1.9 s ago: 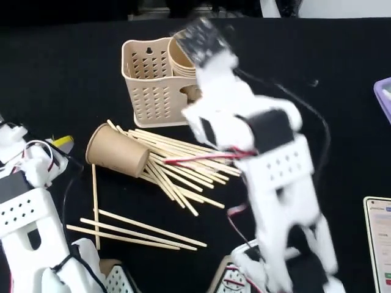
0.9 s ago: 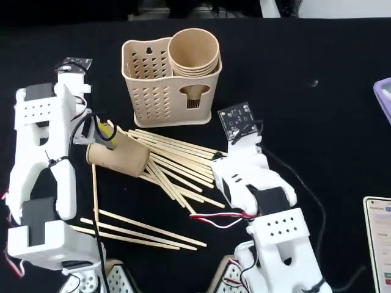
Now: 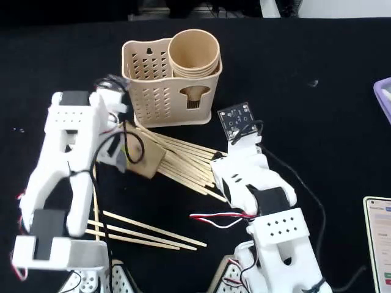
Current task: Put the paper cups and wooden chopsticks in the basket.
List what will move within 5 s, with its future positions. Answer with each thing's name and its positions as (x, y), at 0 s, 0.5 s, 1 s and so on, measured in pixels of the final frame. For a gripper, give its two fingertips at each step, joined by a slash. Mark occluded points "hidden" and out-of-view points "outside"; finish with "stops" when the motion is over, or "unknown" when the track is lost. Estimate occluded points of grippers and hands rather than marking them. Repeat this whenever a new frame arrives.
brown paper cup: (134, 151) (123, 184) (124, 180) (125, 182) (127, 184) (119, 176) (112, 149) (119, 83) (138, 52) (159, 55) (166, 51)
left gripper: (124, 160)/(110, 157) (120, 171)/(100, 172) (117, 173)/(98, 176) (121, 179)/(101, 178) (126, 183)/(106, 178) (129, 180)/(113, 175) (127, 161)/(112, 155) (134, 111)/(104, 100) (155, 82)/(124, 69) (177, 78)/(153, 66) (185, 72)/(160, 61)
right gripper: (217, 153)/(225, 151) (217, 153)/(225, 151) (217, 153)/(225, 151) (217, 153)/(225, 151) (217, 153)/(225, 151) (217, 153)/(225, 151) (238, 145)/(247, 144) (252, 138)/(261, 138) stops

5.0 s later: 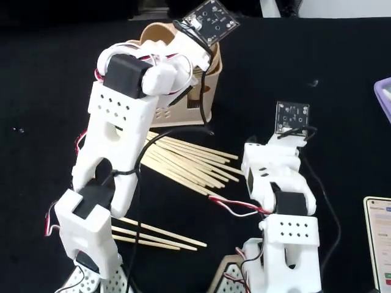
brown paper cup: (166, 51) (181, 44) (188, 49) (193, 54) stops
wooden chopstick: (153, 228) (153, 228) (153, 228) (153, 228) (153, 228) (153, 228) (153, 228) (153, 228) (154, 214) (152, 213) (150, 215)
wooden chopstick: (139, 234) (139, 234) (139, 234) (139, 234) (139, 234) (139, 234) (139, 234) (139, 234) (141, 216) (141, 216) (141, 220)
wooden chopstick: (122, 237) (122, 237) (122, 237) (122, 237) (122, 237) (122, 237) (122, 237) (123, 234) (123, 217) (126, 211) (129, 209)
left gripper: (185, 72)/(160, 61) (224, 69)/(171, 46) (231, 57)/(180, 40) (234, 55)/(184, 40) (186, 75)/(139, 58) (132, 179)/(104, 159) (120, 234)/(104, 205) (126, 240)/(113, 215) (127, 230)/(117, 207) (129, 226)/(119, 203) (131, 226)/(121, 202)

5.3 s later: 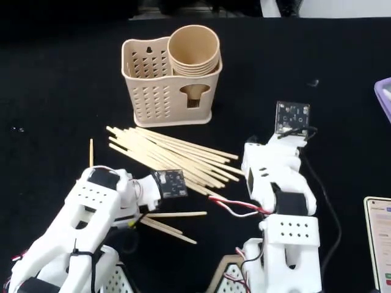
wooden chopstick: (150, 215) (150, 214) (151, 207) (151, 204) stops
wooden chopstick: (142, 221) (143, 218) (142, 201) (139, 191) (133, 173) (122, 143) (128, 93) (134, 42) (147, 38) (164, 65) (164, 65)
wooden chopstick: (129, 208) (131, 205) (132, 196) (131, 192) (125, 175) (116, 146) (125, 97) (133, 47) (146, 42) (161, 66) (161, 66)
left gripper: (131, 226)/(121, 201) (134, 223)/(123, 198) (132, 206)/(127, 191) (129, 196)/(126, 188) (120, 179)/(118, 171) (109, 150)/(107, 143) (123, 90)/(118, 86) (137, 30)/(129, 29) (144, 12)/(133, 11) (147, 21)/(132, 20) (84, 109)/(66, 110)

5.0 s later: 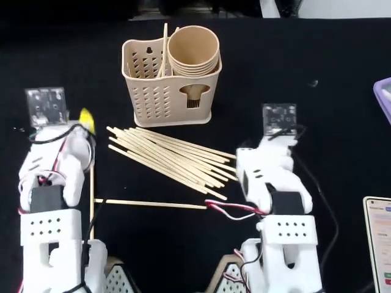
wooden chopstick: (150, 204) (150, 204) (150, 204) (150, 205) (150, 206) (150, 206) (150, 206) (149, 207) (147, 209) stops
wooden chopstick: (158, 170) (158, 170) (157, 172) (155, 175) (153, 178) (149, 181) (148, 182) (147, 183) (146, 185) (147, 188) (151, 187)
wooden chopstick: (171, 173) (171, 173) (171, 177) (170, 181) (169, 185) (168, 186) (167, 187) stops
left gripper: (84, 109)/(66, 110) (103, 153)/(90, 157) (103, 162)/(92, 166) (98, 162)/(89, 166) (94, 162)/(87, 166) (94, 162)/(87, 166) (88, 162)/(82, 166) stops
right gripper: (246, 140)/(255, 141) (209, 164)/(221, 159) (196, 175)/(210, 165) (188, 182)/(205, 167) (182, 190)/(200, 171) (179, 197)/(198, 175) (163, 193)/(180, 173) (154, 192)/(169, 173) (152, 195)/(166, 175) (150, 197)/(162, 179) (155, 193)/(163, 179)

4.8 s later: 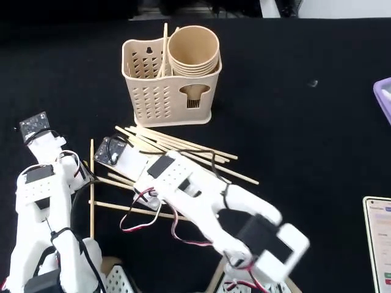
wooden chopstick: (150, 192) (155, 177) (153, 180) (151, 188) (150, 192) (148, 195) stops
wooden chopstick: (162, 190) (170, 185) (173, 201) (174, 207) stops
right gripper: (150, 197)/(159, 182) (163, 186)/(171, 173) (162, 188)/(171, 174) (156, 193)/(166, 176) (148, 200)/(159, 182) (149, 202)/(157, 187) (149, 198)/(154, 188) (155, 186)/(162, 175) (165, 200)/(173, 185) (149, 209)/(158, 191) (149, 203)/(155, 193)

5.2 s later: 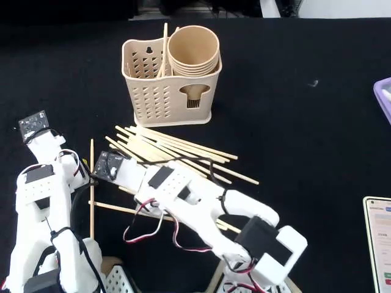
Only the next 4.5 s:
wooden chopstick: (147, 195) (151, 162) (151, 63) (148, 31) (145, 20) (142, 8) (138, 17) (133, 31) (141, 54) (142, 67)
wooden chopstick: (172, 208) (166, 170) (158, 82) (158, 56) (161, 49) (163, 41) hidden hidden (191, 54) (191, 54)
right gripper: (150, 200)/(154, 193) (156, 171)/(161, 163) (152, 84)/(161, 78) (146, 47)/(157, 43) (140, 26)/(152, 23) (134, 4)/(148, 4) (132, 14)/(143, 12) (130, 31)/(138, 28) (139, 37)/(156, 29) (145, 107)/(166, 95)

